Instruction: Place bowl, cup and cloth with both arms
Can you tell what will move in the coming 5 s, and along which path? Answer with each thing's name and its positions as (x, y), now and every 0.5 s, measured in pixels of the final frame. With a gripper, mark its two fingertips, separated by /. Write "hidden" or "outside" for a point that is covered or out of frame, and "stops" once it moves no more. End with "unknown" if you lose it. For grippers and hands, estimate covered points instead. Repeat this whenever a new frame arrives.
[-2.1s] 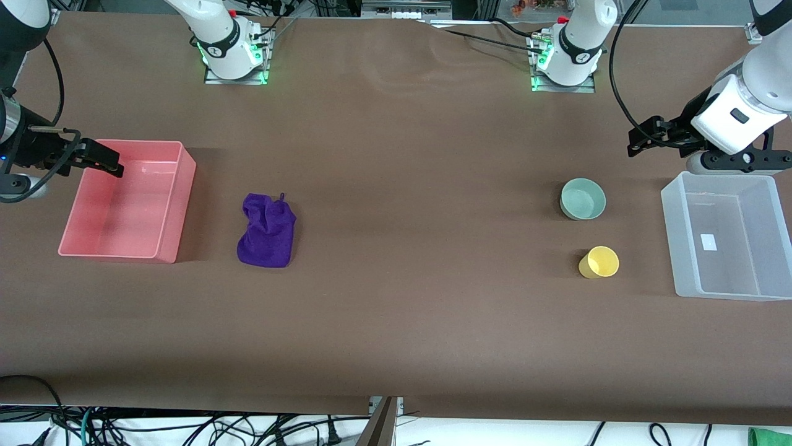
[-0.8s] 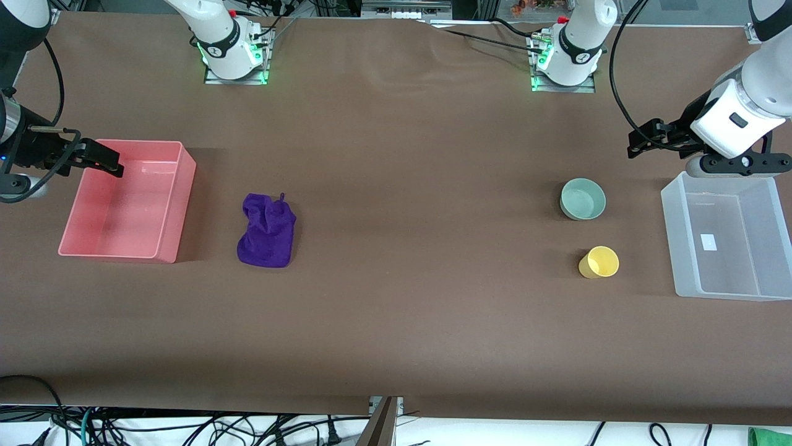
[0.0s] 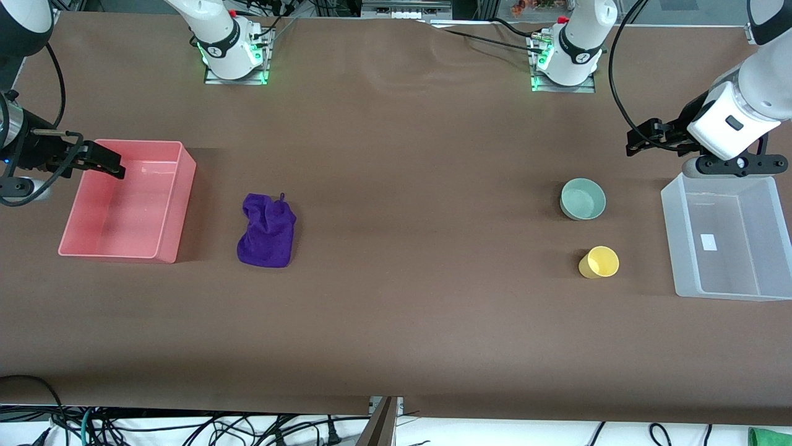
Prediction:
green bowl: (583, 199) (583, 199) (583, 199) (583, 199) (583, 199) (583, 199) (583, 199) (612, 204) (647, 213) (683, 224) (715, 233)
purple cloth: (267, 232) (267, 232) (267, 232) (267, 232) (267, 232) (267, 232) (267, 232) (267, 232) (255, 231) (241, 230) (219, 226)
robot's left gripper: (630, 150)/(676, 150) (630, 145)/(675, 144) (651, 156)/(692, 155) (632, 184)/(666, 187) (605, 198)/(636, 201) (593, 203)/(621, 207) (594, 206)/(601, 207) (621, 206)/(622, 206) (727, 202)/(728, 203) (768, 225)/(769, 226) (730, 239)/(733, 240)
robot's right gripper: (73, 173)/(121, 174) (71, 175)/(120, 174) (69, 174)/(118, 173) (69, 174)/(118, 173) (69, 174)/(118, 173) (108, 193)/(151, 193) (189, 219)/(224, 220) (236, 223)/(268, 225) (259, 224)/(281, 224) (267, 226)/(270, 226) (203, 221)/(207, 221)

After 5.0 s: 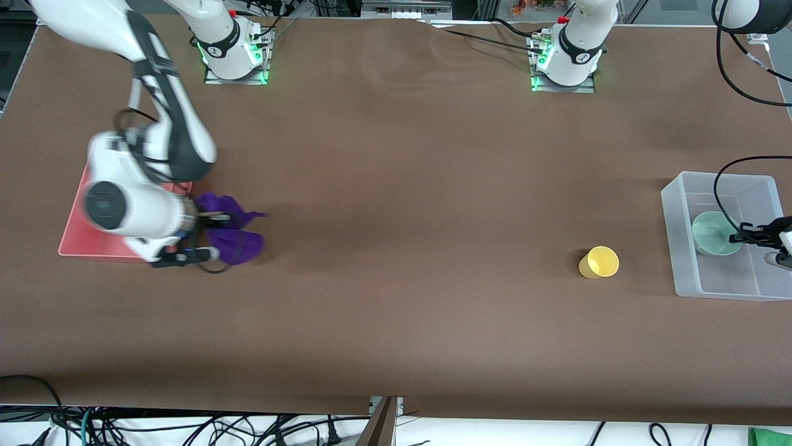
yellow cup: (599, 263) (599, 263) (599, 263) (599, 263) (599, 263) (599, 263) (599, 263) (604, 262) (636, 254) (668, 247) (704, 240)
purple cloth: (229, 229) (122, 193) (108, 180) (139, 197) stops
robot's left gripper: (732, 239)/(734, 239) (745, 232)/(770, 242) (735, 226)/(775, 248) (697, 217)/(735, 240) (670, 212)/(702, 236) (612, 243)/(641, 266) (620, 264)/(649, 284) (604, 269)/(621, 281) (609, 272)/(610, 272) (649, 261)/(650, 262) (751, 236)/(752, 237)
robot's right gripper: (214, 224)/(218, 223) (104, 187)/(109, 186) (88, 176)/(93, 175) (89, 183)/(106, 181) (69, 190)/(113, 181) (61, 192)/(112, 181) (65, 181)/(115, 172) stops

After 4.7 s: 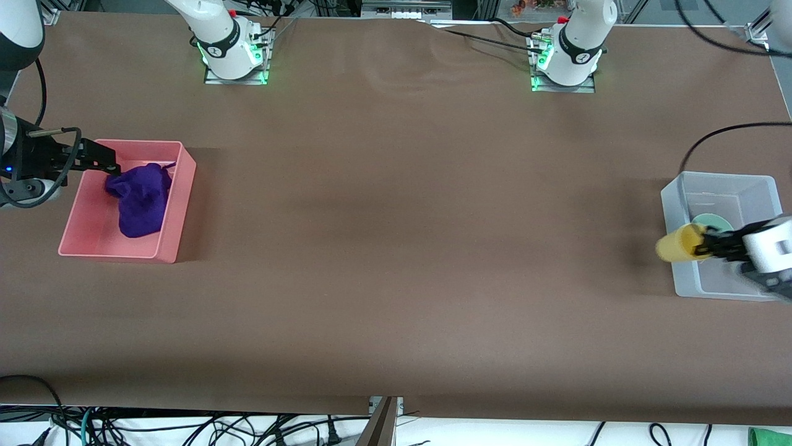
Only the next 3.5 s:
yellow cup: (683, 244) (722, 237) (761, 229) (739, 236) (720, 241) stops
robot's left gripper: (694, 250)/(695, 251) (783, 228)/(785, 229) (781, 236)/(783, 236) (748, 236)/(752, 238) (746, 236)/(774, 249) (731, 219)/(774, 231) (702, 193)/(753, 198) (658, 142)/(707, 146)

